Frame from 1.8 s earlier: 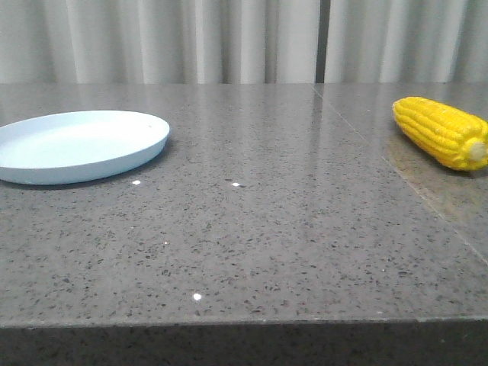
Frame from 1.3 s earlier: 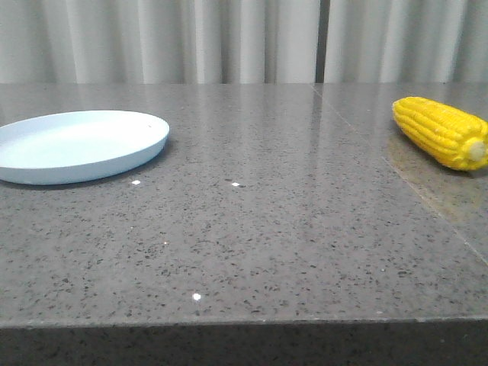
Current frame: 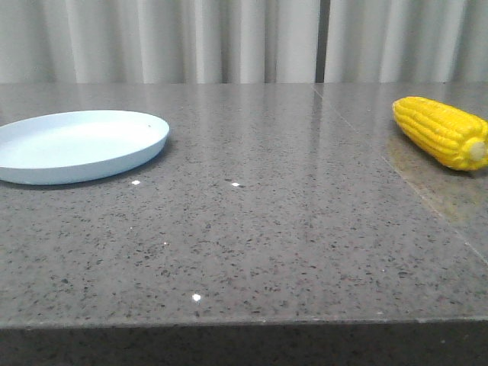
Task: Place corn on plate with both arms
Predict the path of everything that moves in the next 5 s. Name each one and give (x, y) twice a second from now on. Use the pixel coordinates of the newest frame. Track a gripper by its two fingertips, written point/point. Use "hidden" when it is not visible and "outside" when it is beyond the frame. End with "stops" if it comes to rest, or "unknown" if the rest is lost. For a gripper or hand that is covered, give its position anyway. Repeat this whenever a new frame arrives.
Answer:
light blue plate: (75, 146) (75, 146) (75, 146) (78, 146) (111, 133) (202, 80) (216, 113) (230, 147) (236, 161) stops
robot's left gripper: outside outside outside outside/(29, 141) (13, 120)/(16, 120) (138, 68)/(139, 67) (136, 121)/(162, 116) outside outside outside outside

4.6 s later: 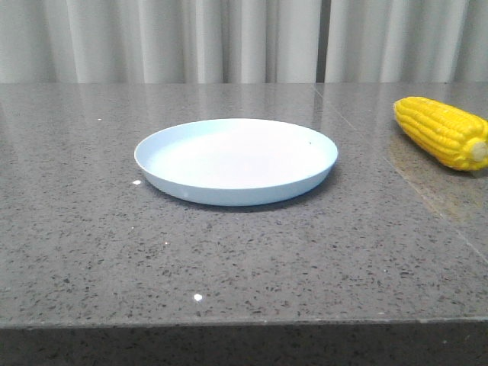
yellow corn cob: (444, 133) (444, 133) (443, 133) (443, 120) (445, 48) (326, 81) (251, 138) (248, 146) stops
robot's right gripper: outside outside (418, 100)/(474, 106) (407, 124)/(442, 129) (420, 33)/(461, 42) (269, 72)/(313, 82) (227, 131)/(267, 140) (235, 61)/(296, 76) outside outside outside

